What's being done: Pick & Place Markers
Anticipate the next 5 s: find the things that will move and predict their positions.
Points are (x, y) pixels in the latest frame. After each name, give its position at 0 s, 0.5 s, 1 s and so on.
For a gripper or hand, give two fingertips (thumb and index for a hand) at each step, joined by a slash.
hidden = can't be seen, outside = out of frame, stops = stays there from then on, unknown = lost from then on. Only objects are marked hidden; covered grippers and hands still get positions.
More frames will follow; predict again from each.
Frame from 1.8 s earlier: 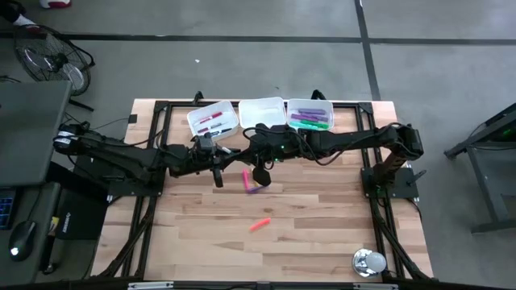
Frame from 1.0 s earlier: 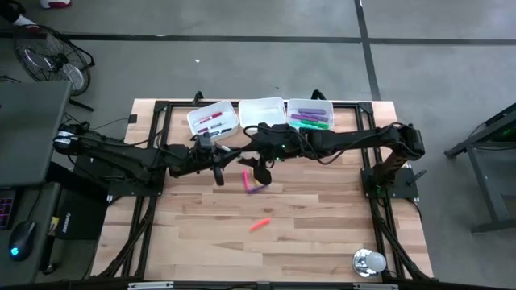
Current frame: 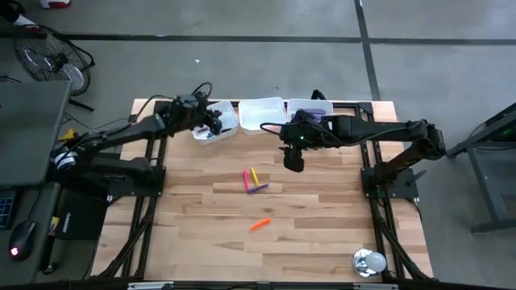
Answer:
green-capped white marker: (215, 117) (210, 124) (207, 128) (207, 130) stops
robot's left gripper: (219, 112)/(220, 112) (213, 112)/(214, 113) (212, 120)/(212, 121) (209, 119)/(211, 123) (207, 119)/(208, 124) (203, 117)/(206, 122) (189, 140)/(192, 145) (199, 169)/(201, 174) (202, 182)/(204, 188) stops
robot's right gripper: (280, 147)/(283, 135) (283, 146)/(286, 134) (283, 146)/(287, 135) (283, 146)/(287, 135) (283, 146)/(287, 135) (283, 151)/(286, 140) (280, 174)/(280, 161) (266, 204)/(265, 192) (264, 227)/(262, 216) (260, 231)/(257, 220) (260, 228)/(257, 218)

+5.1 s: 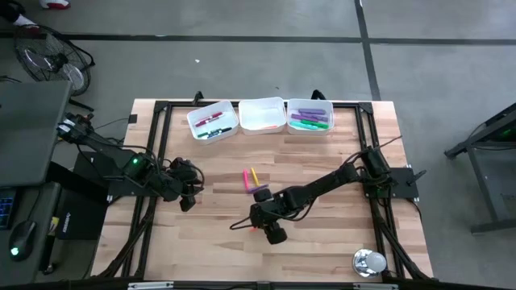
orange highlighter: (260, 224) (260, 224) hidden hidden hidden hidden (265, 116) (264, 118) (264, 116) stops
robot's left gripper: (202, 182)/(204, 187) (202, 182)/(204, 187) (202, 182)/(204, 187) (202, 182)/(204, 187) (202, 181)/(204, 186) (203, 180)/(205, 185) (204, 178)/(207, 183) (209, 179)/(212, 184) (212, 183)/(216, 187) (215, 184)/(218, 189) (209, 172)/(210, 176)
robot's right gripper: (260, 229)/(256, 218) (263, 232)/(260, 223) (269, 227)/(268, 224) (270, 219)/(270, 218) (272, 192)/(271, 191) (271, 153)/(271, 151) (265, 116)/(265, 114) (263, 117)/(263, 116) (268, 124)/(268, 122) (268, 124)/(269, 120) (269, 123)/(270, 118)

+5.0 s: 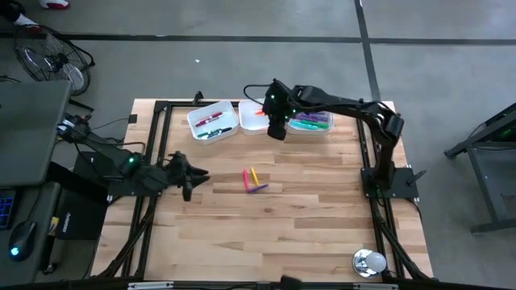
robot's left gripper: (209, 172)/(210, 176) (204, 173)/(203, 177) (205, 164)/(205, 165) stops
robot's right gripper: (269, 123)/(270, 118) (256, 155)/(258, 150) (253, 179)/(254, 174) (261, 190)/(259, 185) (266, 191)/(264, 183) (263, 191)/(261, 182) (261, 191)/(259, 183) (262, 199)/(259, 191) (265, 205)/(264, 201) stops

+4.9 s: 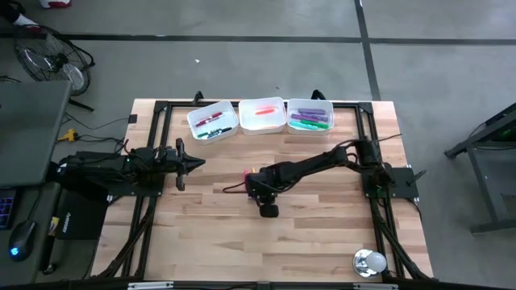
robot's right gripper: (264, 204)/(264, 203) (259, 191)/(259, 190) (259, 145)/(259, 144) (268, 116)/(268, 115) (269, 116)/(269, 115) (268, 121)/(268, 118) (267, 122)/(267, 117) (259, 127)/(265, 123) (256, 151)/(263, 147) (251, 164)/(259, 160) (251, 178)/(259, 174)

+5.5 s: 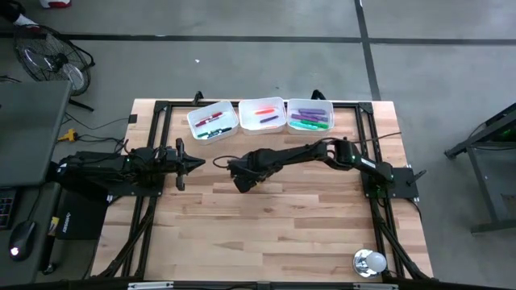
hand on the right: outside outside outside outside outside outside outside (293, 285)/(291, 275) (293, 280)/(290, 268) (293, 279)/(291, 267) (292, 280)/(298, 265)
robot's right gripper: (256, 179)/(263, 175) (256, 177)/(263, 172) (262, 181)/(265, 178) (263, 181)/(263, 179) (263, 168)/(263, 167) (264, 151)/(264, 150) (261, 124)/(262, 124) (263, 107)/(263, 106) (263, 114)/(263, 113) (266, 115)/(266, 113) (268, 113)/(270, 107)

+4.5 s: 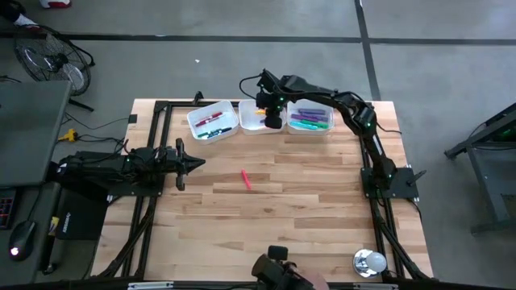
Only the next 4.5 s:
hand on the right: (293, 279)/(291, 267) (292, 280)/(298, 265) (291, 288)/(299, 281) outside outside outside outside outside outside outside
robot's right gripper: (266, 115)/(266, 113) (268, 113)/(270, 107) (267, 111)/(271, 103) (252, 129)/(258, 123) (243, 146)/(251, 140) (241, 163)/(250, 156) (239, 177)/(247, 169) (236, 177)/(245, 170) (239, 183)/(248, 178) (246, 188)/(254, 182)

